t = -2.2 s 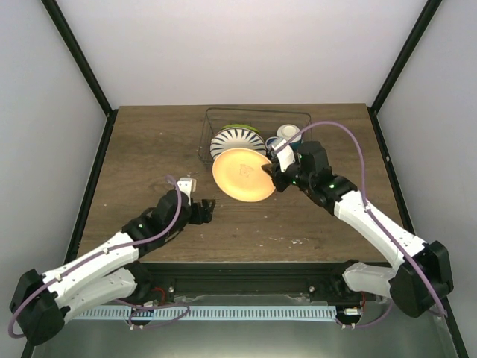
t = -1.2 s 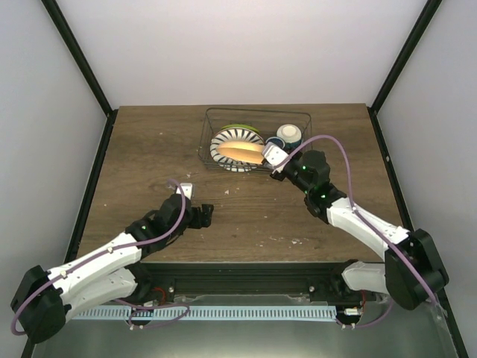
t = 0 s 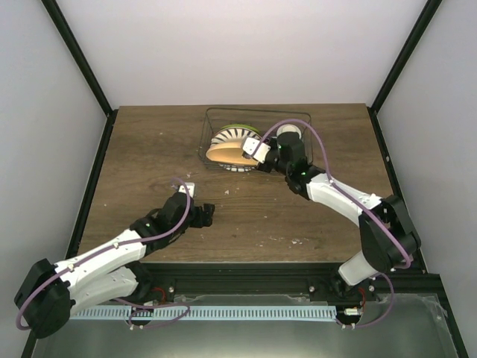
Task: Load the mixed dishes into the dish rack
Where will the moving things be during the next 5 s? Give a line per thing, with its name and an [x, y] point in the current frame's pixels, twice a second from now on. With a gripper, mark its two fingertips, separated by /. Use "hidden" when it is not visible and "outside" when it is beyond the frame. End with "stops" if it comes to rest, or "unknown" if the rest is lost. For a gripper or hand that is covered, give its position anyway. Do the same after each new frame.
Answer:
orange plate: [233, 153] [229, 151] [231, 153] [233, 154] [239, 151] [244, 131] [260, 72] [249, 92] [242, 107] [240, 113] [240, 115]
robot's left gripper: [192, 205]/[215, 207] [192, 205]/[215, 207] [192, 205]/[215, 207] [191, 205]/[214, 206] [194, 188]/[218, 190] [187, 177]/[213, 177] [168, 130]/[192, 125] [165, 136]/[189, 130] stops
robot's right gripper: [249, 146]/[250, 143] [244, 144]/[245, 141] [249, 146]/[250, 144] [247, 149]/[248, 147] [255, 146]/[256, 144] [267, 129]/[269, 126] [281, 72]/[283, 69] [265, 89]/[267, 87] [260, 103]/[261, 100] [256, 105]/[257, 102] [256, 102]/[258, 99]

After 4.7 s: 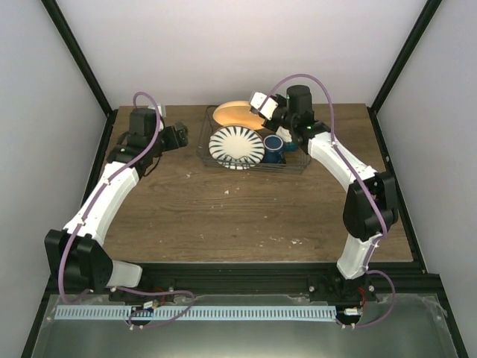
orange plate: [239, 115] [240, 115] [239, 119] [239, 121] [239, 122] [239, 124] [240, 122] [240, 119] [242, 110] [246, 108] [248, 173]
robot's right gripper: [256, 106]/[257, 103] [256, 105]/[257, 102] [253, 110]/[254, 107] [248, 118]/[250, 115] [252, 120]/[254, 117] [255, 124]/[256, 121] [252, 123]/[254, 120] [254, 121]/[255, 118] [258, 106]/[260, 104] [266, 94]/[268, 91] [267, 167]/[269, 165]

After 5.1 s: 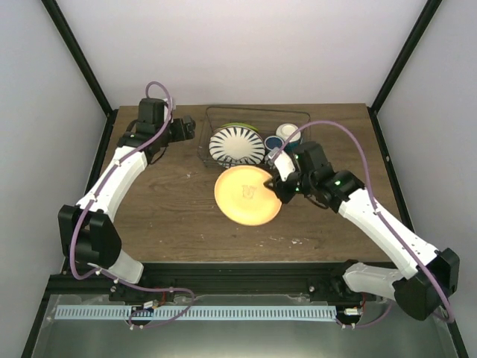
orange plate: [248, 195] [241, 211] [236, 219] stops
robot's left gripper: [170, 126]/[194, 123] [172, 127]/[195, 123] [172, 127]/[195, 124] [172, 128]/[195, 125] [177, 127]/[200, 125] [185, 124]/[206, 123] stops
robot's right gripper: [265, 184]/[267, 182] [252, 204]/[254, 202] [248, 205]/[252, 202] [250, 207]/[261, 196] [250, 167]/[267, 154] [262, 141]/[275, 133] [258, 143]/[268, 133] [251, 145]/[256, 137] [248, 144]/[251, 138] [246, 142]/[247, 140] [252, 138]/[253, 136]

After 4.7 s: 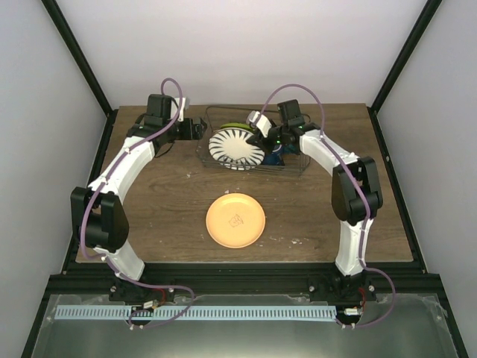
white plate with dark stripes: [236, 148] [238, 142] [239, 135] [239, 131] [238, 132] [237, 139] [238, 133] [238, 131] [236, 137] [235, 144] [234, 147]
robot's right gripper: [248, 141]/[250, 139] [253, 131]/[254, 128] [252, 125]/[253, 122] [252, 118]/[253, 116] [251, 125]/[252, 122] [250, 133]/[251, 131] [250, 126]/[251, 123] [250, 123]/[251, 120] [248, 131]/[248, 128] [244, 140]/[245, 137] [242, 141]/[245, 133]

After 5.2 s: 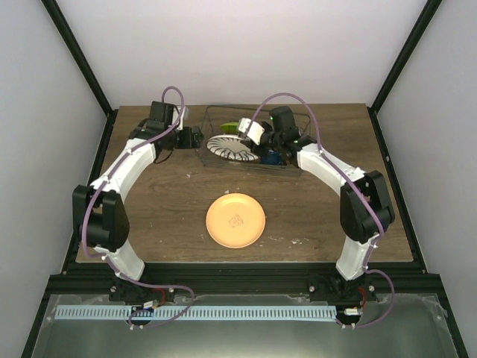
orange plate: [236, 220] [236, 220] [236, 220] [236, 220] [237, 220] [239, 219] [238, 205] [232, 186] [230, 180] [231, 177] [233, 175]
robot's left gripper: [180, 138]/[202, 137] [187, 159]/[209, 159] [191, 202]/[212, 203] [199, 213]/[219, 216] [204, 210]/[223, 212] [212, 210]/[216, 211] [213, 207]/[213, 207] [200, 172]/[200, 172] [203, 175]/[203, 175] stops
robot's right gripper: [241, 142]/[244, 134] [247, 146]/[257, 132] [264, 149]/[282, 143] [274, 152]/[293, 148] [279, 151]/[298, 147] [279, 149]/[297, 145] [264, 163]/[284, 158] [248, 179]/[262, 173] [245, 179]/[248, 178] [247, 174]/[249, 172] [247, 172]/[249, 170]

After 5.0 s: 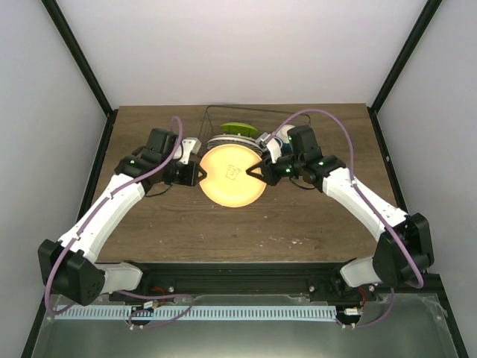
orange plate: [233, 175] [234, 172] [241, 156] [237, 156] [234, 156] [231, 157] stops
robot's left gripper: [202, 174]/[205, 175] [198, 174]/[208, 176] [174, 165]/[201, 166] [164, 143]/[191, 140] [164, 144]/[190, 141] [164, 148]/[191, 144] [163, 148]/[190, 145] [163, 150]/[189, 146] [162, 150]/[188, 146] [162, 151]/[188, 147] [163, 147]/[189, 142]
robot's right gripper: [247, 172]/[249, 170] [248, 167]/[250, 165] [256, 150]/[259, 147] [256, 127]/[259, 123] [252, 143]/[254, 139] [250, 152]/[252, 148] [250, 150]/[252, 147] [247, 155]/[248, 151] [237, 151]/[239, 147] [241, 163]/[245, 151] [243, 172]/[256, 145]

